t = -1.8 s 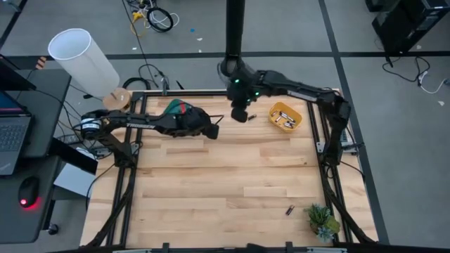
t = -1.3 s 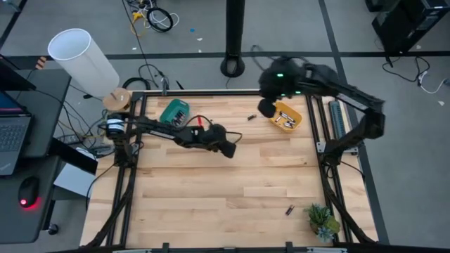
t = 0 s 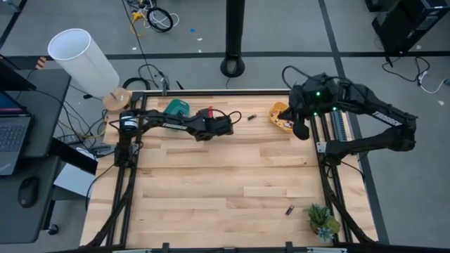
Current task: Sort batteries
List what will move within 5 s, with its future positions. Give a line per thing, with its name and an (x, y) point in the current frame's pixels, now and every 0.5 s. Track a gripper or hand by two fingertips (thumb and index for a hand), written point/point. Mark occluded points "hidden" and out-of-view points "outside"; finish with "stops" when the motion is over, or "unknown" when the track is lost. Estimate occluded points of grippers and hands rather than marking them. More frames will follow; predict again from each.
robot's left gripper: (209, 120)/(218, 119) (209, 122)/(217, 120) (210, 125)/(211, 125) (222, 127)/(223, 127) (245, 117)/(246, 117) (268, 108)/(270, 108) (280, 110)/(282, 111) (281, 110)/(285, 111) (268, 125)/(269, 126) (250, 139)/(250, 140) (246, 144)/(246, 145)
robot's right gripper: (279, 119)/(279, 118) (276, 124)/(276, 123) (276, 122)/(276, 121) (277, 123)/(277, 122) (290, 120)/(290, 119) (291, 118)/(291, 117) (296, 117)/(296, 117) (297, 116)/(297, 116) (289, 107)/(289, 107) (261, 91)/(261, 91) (260, 81)/(261, 81)

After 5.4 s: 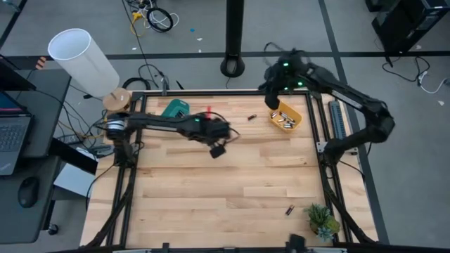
black battery: (252, 117) (252, 117) (252, 117) hidden hidden hidden hidden (228, 91) (232, 89) (234, 97) (231, 92)
robot's left gripper: (215, 136)/(216, 137) (207, 134)/(208, 134) (217, 134)/(217, 134) (213, 139)/(214, 140) (212, 140)/(212, 140) (210, 134)/(211, 135) (216, 135)/(219, 137) (235, 112)/(240, 116) (238, 95)/(242, 99) (240, 95)/(243, 98) (233, 92)/(234, 93)
robot's right gripper: (257, 91)/(258, 89) (251, 114)/(251, 110) (249, 120)/(248, 116) (250, 120)/(250, 117) (249, 118)/(249, 116) (244, 115)/(244, 114) (220, 108)/(220, 106) (228, 93)/(228, 92) (233, 91)/(232, 90) (229, 103)/(228, 101) (232, 92)/(231, 88)

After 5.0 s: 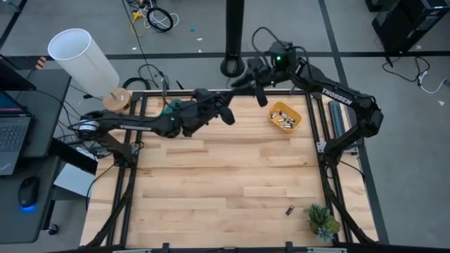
black battery: (231, 92) hidden hidden hidden hidden hidden hidden (179, 115) stops
black battery: (290, 210) (290, 210) (290, 210) (290, 210) (290, 210) hidden hidden hidden hidden (264, 155) (247, 138)
robot's left gripper: (233, 92)/(234, 93) (200, 101)/(202, 102) (179, 112)/(180, 112) (184, 101)/(192, 104) (212, 110)/(216, 114) (215, 116)/(220, 120) (214, 124)/(219, 127) (214, 129)/(219, 132) (216, 130)/(221, 134) (246, 147)/(249, 153) (249, 143)/(251, 150)
robot's right gripper: (232, 92)/(231, 88) (243, 78)/(244, 74) (240, 97)/(240, 93) (264, 129)/(263, 125) (290, 181)/(289, 176) (293, 212)/(290, 207) (290, 214)/(287, 208) (286, 210)/(285, 208) (282, 193)/(281, 191) (264, 159)/(264, 157) (248, 135)/(247, 133)

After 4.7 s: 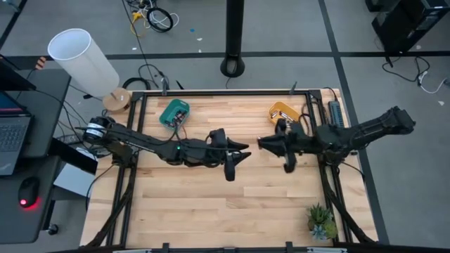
black battery: (259, 141) (238, 136) (239, 135) hidden hidden hidden hidden (176, 120) stops
robot's left gripper: (249, 146)/(251, 153) (249, 139)/(252, 146) (246, 131)/(249, 136) (235, 119)/(237, 121) (190, 117)/(192, 118) (172, 116)/(179, 117) (187, 112)/(192, 114) (188, 127)/(188, 127) (184, 130)/(184, 130) (184, 143)/(184, 143) (186, 148)/(186, 149)
robot's right gripper: (260, 144)/(260, 142) (240, 136)/(239, 135) (239, 137)/(238, 135) (241, 135)/(242, 130) (255, 144)/(256, 139) (248, 157)/(249, 153) (263, 134)/(263, 132) (276, 127)/(276, 127) (287, 127)/(287, 126) (281, 137)/(281, 135) (281, 135)/(281, 134)

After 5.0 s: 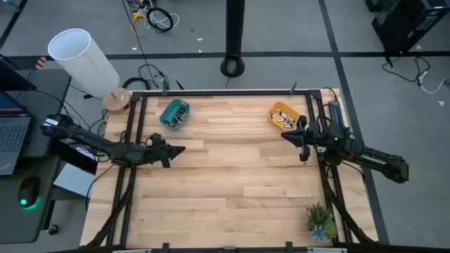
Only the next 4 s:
gloved hand: outside outside outside outside outside outside (4, 200)/(19, 190) (11, 194)/(24, 183) (15, 191)/(26, 179)
robot's left gripper: (186, 148)/(186, 149) (186, 147)/(186, 147) (186, 147)/(186, 147) (181, 145)/(181, 145) (178, 145)/(178, 146) (171, 131)/(172, 131) stops
robot's right gripper: (281, 135)/(281, 134) (282, 142)/(282, 140) (286, 161)/(285, 160) stops

